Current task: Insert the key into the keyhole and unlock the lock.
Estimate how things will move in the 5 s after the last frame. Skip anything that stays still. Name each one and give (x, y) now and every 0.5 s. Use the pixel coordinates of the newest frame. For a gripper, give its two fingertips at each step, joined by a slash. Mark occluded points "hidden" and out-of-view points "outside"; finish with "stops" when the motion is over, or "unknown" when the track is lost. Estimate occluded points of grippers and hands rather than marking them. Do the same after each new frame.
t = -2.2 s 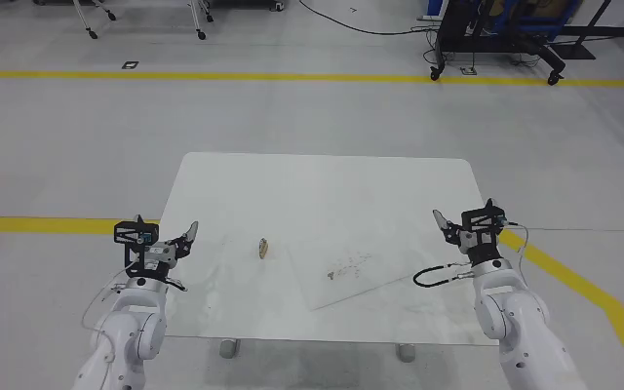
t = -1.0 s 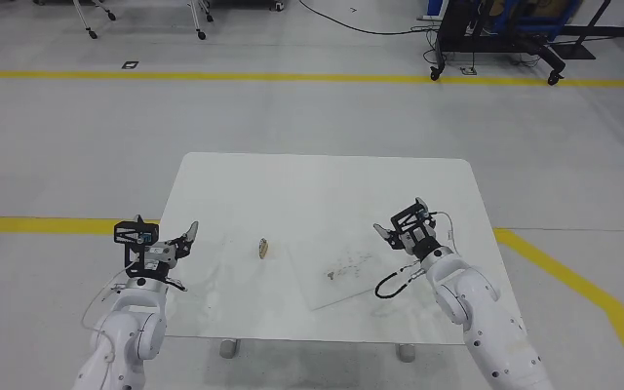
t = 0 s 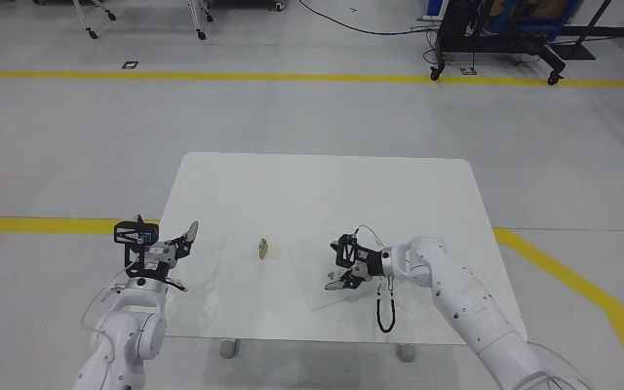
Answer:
small silver key: (331, 276) (329, 273) (331, 248) (334, 241) (330, 244) (332, 240) (332, 239) (335, 238) (339, 237) (333, 229) (322, 215)
clear plastic sheet: (346, 263) (346, 263) (353, 243) (357, 236) (352, 239) (356, 235) (357, 236) (357, 244) (358, 249) stops
robot's left gripper: (140, 218)/(203, 224) (140, 218)/(203, 224) (140, 218)/(203, 224) (140, 218)/(203, 224) (160, 214)/(219, 228) (252, 205)/(290, 248) (276, 203)/(311, 243) (279, 206)/(313, 243) (255, 186)/(298, 211) (225, 185)/(270, 206) (237, 192)/(274, 209)
robot's right gripper: (327, 293)/(334, 246) (325, 272)/(325, 271) (329, 248)/(329, 247) (330, 240)/(331, 240) (325, 242)/(325, 242) (328, 236)/(328, 235) (327, 237)/(327, 237) (330, 235)/(330, 234) (336, 231)/(336, 230) (330, 215)/(330, 214) (341, 200)/(341, 199)

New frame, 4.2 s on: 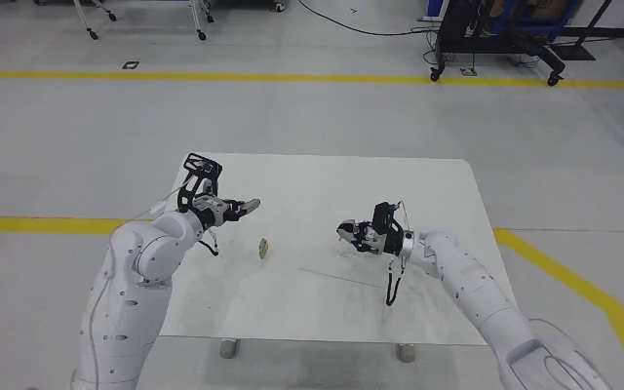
small silver key: (340, 237) (329, 224) (318, 210) (307, 205) (298, 206) (294, 207) (290, 208) (287, 210) (286, 217) (290, 231) (297, 232)
robot's left gripper: (218, 185)/(264, 205) (225, 185)/(270, 206) (255, 202)/(261, 210) (282, 210)/(282, 212) (290, 209)/(291, 210) (296, 209)/(296, 209) (293, 208)/(293, 208) (289, 211)/(289, 211) (286, 223)/(286, 223) (290, 242)/(290, 242) (291, 241)/(291, 241)
robot's right gripper: (336, 231)/(336, 230) (343, 198)/(343, 197) (335, 193)/(335, 192) (310, 187)/(310, 187) (299, 191)/(299, 191) (296, 193)/(295, 193) (290, 196)/(290, 196) (297, 201)/(294, 195) (305, 214)/(309, 203) (296, 227)/(296, 226) (292, 234)/(292, 233)

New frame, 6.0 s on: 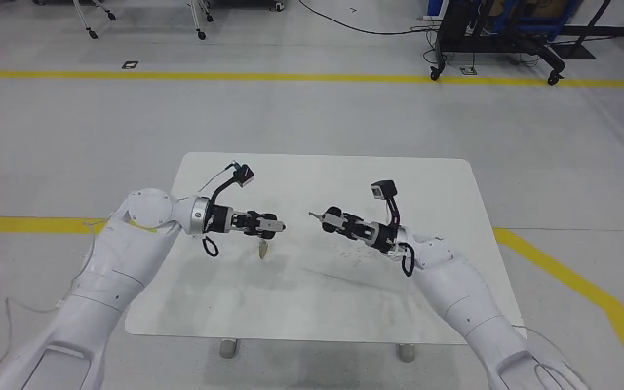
small silver key: (317, 216) (321, 214) (326, 212) (329, 211) (329, 211) (325, 208) (316, 203) (306, 200) (295, 207) (284, 215) (285, 216)
brass padlock: (263, 249) (263, 249) (263, 249) (264, 248) (269, 242) (274, 239) (279, 238) (281, 235) (273, 227) (264, 218) (267, 212)
robot's left gripper: (277, 226)/(282, 225) (248, 211)/(275, 227) (240, 233)/(272, 256) (254, 239)/(273, 253) (265, 244)/(265, 244) (279, 221)/(279, 222) (276, 213)/(277, 213) (282, 234)/(282, 234) (278, 224)/(278, 224) (273, 211)/(273, 210) (282, 204)/(282, 203)
robot's right gripper: (322, 216)/(322, 216) (334, 212)/(334, 211) (334, 212)/(334, 211) (334, 212)/(334, 211) (334, 212)/(334, 211) (334, 212)/(334, 211) (328, 208)/(328, 208) (312, 200)/(311, 200) (290, 211)/(290, 211) stops

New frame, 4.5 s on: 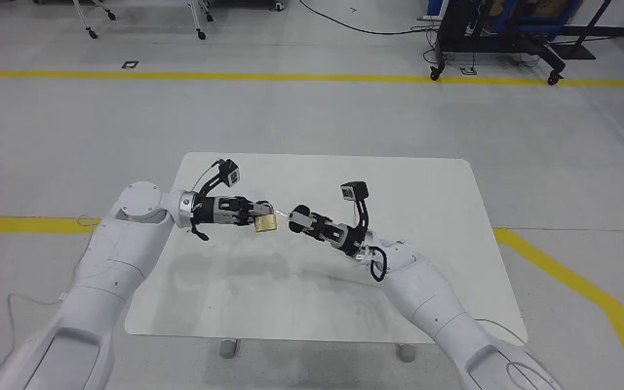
small silver key: (284, 215) (285, 216) (287, 217) (284, 220) (287, 216) (289, 215) (287, 216) (290, 209) (292, 207) (306, 195) (297, 197)
brass padlock: (264, 218) (267, 212) (270, 206) (273, 203) (275, 203) (276, 202) (277, 204) (271, 189) (271, 182) (276, 178) (278, 180)
robot's left gripper: (273, 211)/(273, 210) (282, 204)/(282, 203) (278, 199)/(278, 198) (279, 197)/(279, 197) (281, 198)/(281, 197) (281, 195)/(281, 195) (283, 198)/(283, 197) (279, 187)/(279, 187) (273, 171)/(273, 171) (278, 167)/(278, 166) (277, 167)/(277, 167)
robot's right gripper: (290, 215)/(290, 215) (291, 215)/(291, 215) (292, 216)/(291, 216) (286, 222)/(286, 222) (291, 215)/(291, 216) (294, 213)/(294, 213) (291, 213)/(291, 213) (290, 211)/(290, 211) (294, 205)/(294, 206) (313, 195)/(313, 196) (303, 199)/(303, 199)

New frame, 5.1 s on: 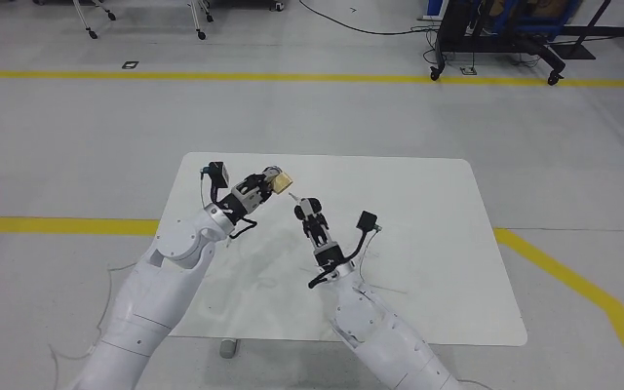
brass padlock: (279, 180) (282, 182) (284, 183) (287, 185) stops
robot's left gripper: (280, 169)/(280, 168) (281, 169)/(281, 169) (286, 171)/(286, 171) (290, 174)/(290, 173) (293, 175)/(293, 175) (295, 177)/(295, 176) (293, 177)/(293, 177) (291, 180)/(291, 180) (295, 182)/(295, 182) (296, 183)/(296, 182) (291, 177)/(291, 177)
robot's right gripper: (303, 198)/(303, 198) (303, 197)/(303, 197) (305, 198)/(305, 198) (307, 196)/(307, 196) (305, 197)/(305, 197) (303, 195)/(307, 197) (301, 199)/(315, 205) (332, 194)/(320, 200) (306, 199)/(306, 199) (303, 195)/(303, 195) (313, 195)/(297, 212)

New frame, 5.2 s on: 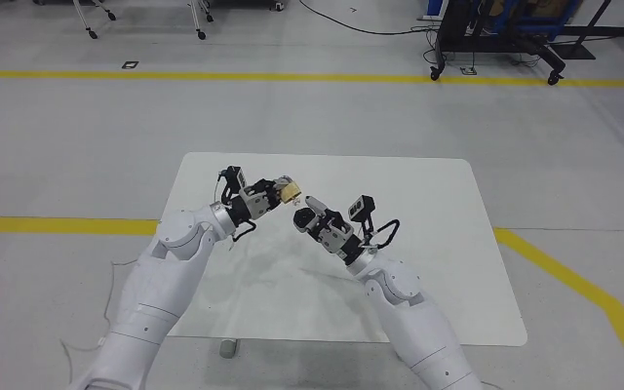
small silver key: (294, 199) (294, 201) (295, 204) (298, 204) (300, 204) (301, 203) (297, 211) (312, 238) (323, 251) (321, 252) (316, 252)
brass padlock: (289, 189) (289, 191) (290, 193) (290, 193) (291, 193) (292, 193) (292, 199) (309, 223) (321, 240) (319, 241) (315, 240)
robot's left gripper: (293, 179)/(293, 179) (293, 181)/(293, 181) (294, 182)/(294, 182) (296, 183)/(296, 183) (293, 180)/(293, 180) (294, 181)/(294, 180) (295, 182)/(295, 182) (315, 211)/(316, 211) (324, 231)/(328, 231) (307, 222)/(345, 213) (272, 182)/(305, 174)
robot's right gripper: (309, 196)/(296, 213) (302, 198)/(294, 210) (297, 205)/(297, 205) (292, 207)/(292, 208) (301, 203)/(300, 203) (305, 201)/(304, 202) (306, 198)/(287, 228) (396, 192)/(359, 218) (398, 205)/(368, 226) (398, 205)/(368, 226) (450, 198)/(410, 209)

